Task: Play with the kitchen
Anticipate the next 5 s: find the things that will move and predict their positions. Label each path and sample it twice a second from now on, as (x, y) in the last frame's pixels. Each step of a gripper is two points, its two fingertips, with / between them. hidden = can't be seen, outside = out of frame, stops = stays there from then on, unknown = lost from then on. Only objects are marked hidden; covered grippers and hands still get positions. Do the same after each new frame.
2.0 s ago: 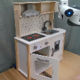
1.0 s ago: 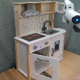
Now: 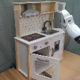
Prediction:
gripper: (60, 13)/(61, 20) (59, 20)/(59, 26) (56, 27)/(56, 33) (53, 32)/(53, 38) (50, 37)/(51, 43) (49, 41)/(48, 47) (47, 47)/(46, 53) (45, 52)/(45, 59) (44, 56)/(44, 63) (43, 60)/(43, 68) (43, 63)/(43, 70)

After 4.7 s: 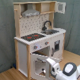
white oven door with window: (44, 69) (44, 69) (44, 69) (44, 69) (45, 68) (44, 66) (43, 64) (42, 62) (41, 62) stops
gripper: (43, 62)/(42, 69) (44, 64)/(44, 71) (46, 67)/(46, 74) (46, 66)/(46, 73) (49, 65)/(49, 72) (51, 62)/(51, 69) (51, 59)/(51, 65) (48, 56)/(49, 63) (46, 54)/(46, 60) (47, 54)/(48, 60) (46, 51)/(47, 57)

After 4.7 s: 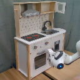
gripper: (47, 52)/(48, 58) (45, 51)/(47, 56) (44, 49)/(46, 55) (44, 49)/(47, 54) (45, 48)/(47, 53) (45, 47)/(48, 52) (44, 46)/(48, 50) (42, 45)/(46, 48) (42, 45)/(45, 48) (41, 45)/(43, 49) (39, 45)/(41, 50)

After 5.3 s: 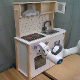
gripper: (38, 45)/(39, 50) (35, 45)/(37, 50) (34, 45)/(36, 50) (35, 48)/(35, 48) stops

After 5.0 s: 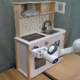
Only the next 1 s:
gripper: (35, 48)/(35, 48) (33, 48)/(38, 47) (35, 48)/(40, 47)

